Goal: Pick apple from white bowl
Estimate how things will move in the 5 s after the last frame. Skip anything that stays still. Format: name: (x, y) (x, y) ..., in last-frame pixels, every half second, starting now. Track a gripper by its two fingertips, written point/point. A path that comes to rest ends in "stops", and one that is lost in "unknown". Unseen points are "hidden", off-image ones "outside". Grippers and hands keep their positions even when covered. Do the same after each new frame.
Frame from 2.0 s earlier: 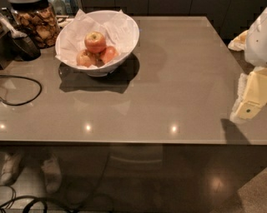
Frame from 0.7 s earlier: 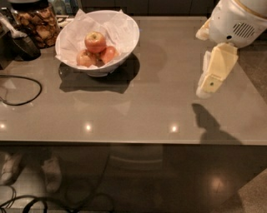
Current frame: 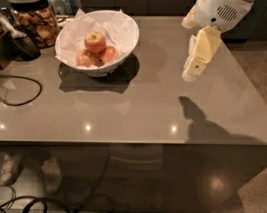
robot gripper: (187, 79)/(183, 24) (166, 69)/(172, 19) (154, 61)/(163, 15) (146, 54)/(156, 10) (139, 47)/(150, 5) (130, 45)/(140, 5) (121, 42)/(131, 4) (115, 43)/(124, 4) (106, 45)/(115, 5) (103, 46)/(112, 9) (100, 50)/(109, 14)

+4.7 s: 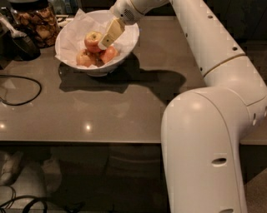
robot gripper: (101, 47)/(111, 10) (99, 52)/(108, 16) (96, 57)/(106, 22) (97, 58)/(104, 26) (96, 54)/(101, 32) (96, 53)/(100, 33) (95, 50)/(99, 31) (95, 41)/(97, 29) (95, 34)/(96, 28) stops

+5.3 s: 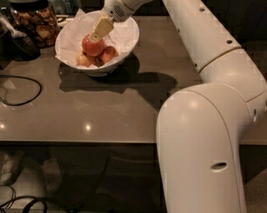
robot gripper: (92, 40)/(98, 17) (92, 46)/(102, 11) (93, 50)/(103, 13) (94, 53)/(104, 16) (92, 55)/(102, 18) (89, 57)/(99, 20) (88, 59)/(98, 23) (89, 60)/(98, 28) (89, 59)/(97, 30) (89, 56)/(96, 33) (90, 53)/(97, 31)

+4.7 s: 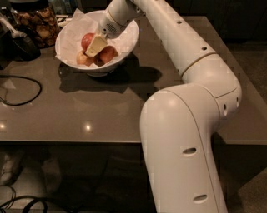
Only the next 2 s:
red-yellow apple: (92, 44) (95, 40) (95, 33) (93, 22) (85, 11)
robot gripper: (88, 55)/(95, 33) (91, 51)/(98, 30) (89, 44)/(97, 22) (86, 35)/(95, 12) (78, 25)/(88, 1)

